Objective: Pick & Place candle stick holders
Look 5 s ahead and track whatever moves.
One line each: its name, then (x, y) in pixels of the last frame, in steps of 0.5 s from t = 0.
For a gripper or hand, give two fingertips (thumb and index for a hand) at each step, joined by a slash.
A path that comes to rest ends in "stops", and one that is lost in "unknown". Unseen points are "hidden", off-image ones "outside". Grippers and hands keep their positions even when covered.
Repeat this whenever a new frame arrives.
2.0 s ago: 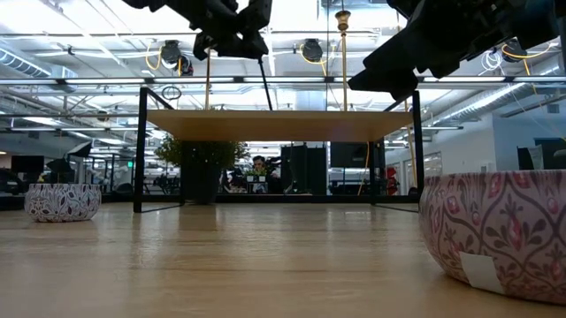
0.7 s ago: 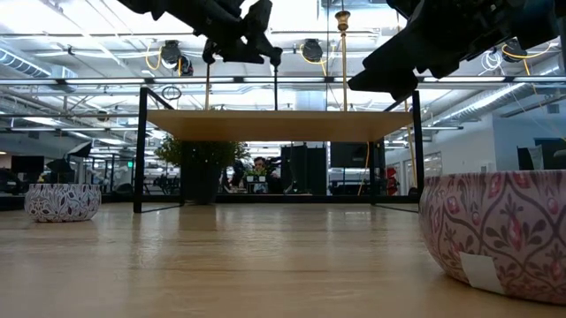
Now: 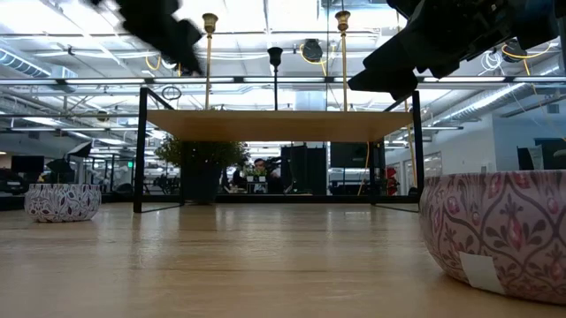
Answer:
black candlestick holder: (276, 84) (276, 84) (276, 84) (276, 84) (276, 84) (279, 83) (287, 79) stops
white and purple patterned candle tin: (63, 202) (63, 202) (63, 202) (64, 202) (68, 199) (76, 173) (113, 85) (163, 18) (201, 53) (215, 80) (212, 89)
wooden shelf with black metal frame: (279, 133) (279, 133) (279, 133) (279, 133) (279, 133) (283, 132) (296, 129) stops
gold candlestick holder: (209, 67) (209, 67) (209, 67) (209, 67) (209, 67) (211, 64) (216, 56) stops
gold candlestick holder: (344, 66) (344, 66) (344, 66) (344, 66) (344, 66) (348, 66) (356, 65) stops
robot's left gripper: (207, 77)/(195, 71) (103, 122)/(84, 114) (95, 170)/(78, 167) (88, 191)/(74, 189) (93, 190)/(92, 190) (95, 176)/(95, 176) (132, 93)/(132, 93) (169, 13)/(169, 13) (215, 66)/(215, 66) (217, 79)/(217, 79) (213, 83)/(212, 82)
robot's right gripper: (363, 63)/(351, 83) (359, 52)/(347, 74) (358, 52)/(347, 74) (359, 52)/(347, 74) (358, 52)/(347, 74) (358, 52)/(347, 74) (358, 50)/(346, 72) (358, 51)/(346, 72) (356, 46)/(344, 68) stops

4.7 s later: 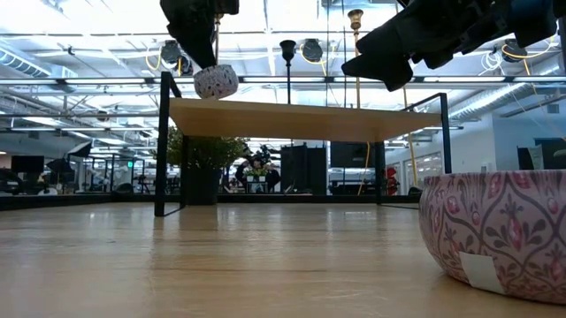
white and purple patterned candle tin: (216, 83) (209, 93) stops
pink patterned candle tin: (511, 235) (511, 235) (511, 235) (511, 235) (511, 235) (511, 235) (521, 217) (538, 187) (509, 189) (412, 42) (302, 27)
robot's left gripper: (216, 80)/(216, 80) (212, 83)/(212, 82) (215, 76)/(214, 75) (208, 20)/(202, 17) outside (151, 38)/(138, 32) (143, 85)/(131, 81) (146, 88)/(134, 82) (145, 89)/(133, 84) (146, 90)/(134, 85) (161, 97)/(152, 93)
robot's right gripper: (356, 46)/(344, 68) (356, 46)/(344, 68) (355, 15)/(338, 40) outside/(337, 9) (421, 65)/(397, 94) (441, 19)/(398, 71) (492, 105)/(432, 151) (477, 208)/(436, 225) (437, 211)/(434, 212) (364, 67)/(364, 67) (296, 24)/(296, 24)

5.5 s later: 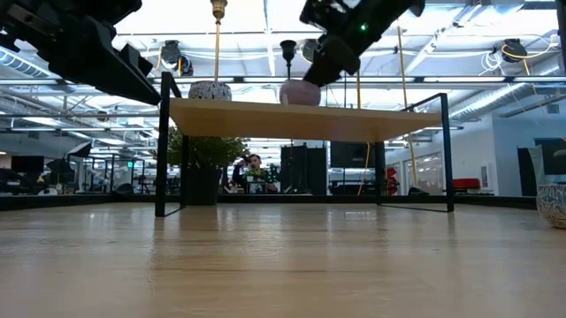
cream and blue patterned candle tin: (561, 206) (561, 206) (561, 206) (561, 206) (561, 206) (561, 206) (561, 206) (555, 195) (432, 79) (370, 62) (378, 83)
robot's left gripper: (159, 99)/(150, 95) (159, 99)/(150, 95) (159, 99)/(150, 95) (161, 96)/(152, 91) (166, 87)/(157, 82) (174, 91)/(167, 86) stops
robot's right gripper: (299, 92)/(299, 92) (300, 97)/(300, 96) (297, 83)/(298, 79) (384, 52)/(378, 57) (535, 140)/(521, 147) outside/(563, 182) outside/(560, 197) (554, 190)/(552, 191) (419, 90)/(419, 91) (367, 58)/(367, 58) (381, 91)/(381, 91)

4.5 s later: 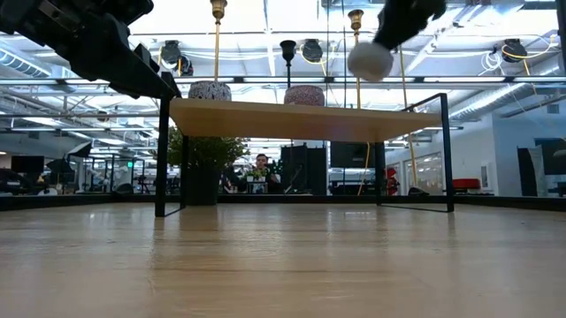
cream and blue patterned candle tin: (370, 62) (378, 83) (385, 101) stops
robot's left gripper: (174, 94)/(166, 89) (174, 94)/(167, 89) (174, 94)/(167, 89) (174, 94)/(167, 89) (181, 65)/(175, 58) (150, 11)/(145, 3) (135, 26)/(129, 21) (130, 30)/(124, 26) (114, 36)/(108, 31) (113, 31)/(106, 26) (116, 42)/(107, 36)
robot's right gripper: (367, 58)/(367, 58) (381, 91)/(381, 91) (382, 103)/(382, 103) (379, 101)/(379, 100) (377, 46)/(377, 48) (401, 4)/(398, 9) (425, 32)/(422, 36) (446, 38)/(442, 41) (450, 53)/(446, 56) (452, 62)/(447, 65) (451, 63)/(447, 66)

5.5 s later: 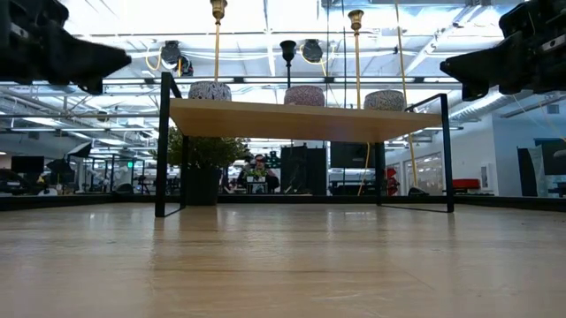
robot's left gripper: (130, 58)/(123, 53) (130, 75)/(123, 70) stops
robot's right gripper: (451, 63)/(447, 66) (451, 64)/(447, 67) (452, 71)/(447, 74) (452, 84)/(447, 86) stops

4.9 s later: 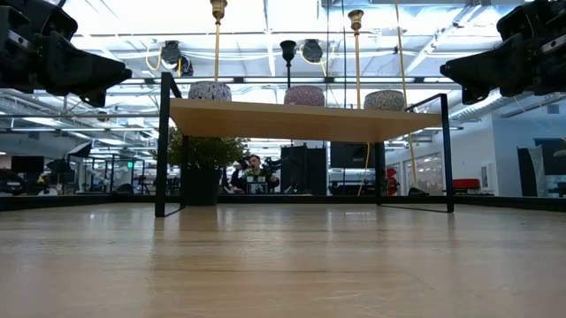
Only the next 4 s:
human hand: outside outside outside outside outside outside outside (47, 163)/(54, 163) (40, 184)/(48, 185)

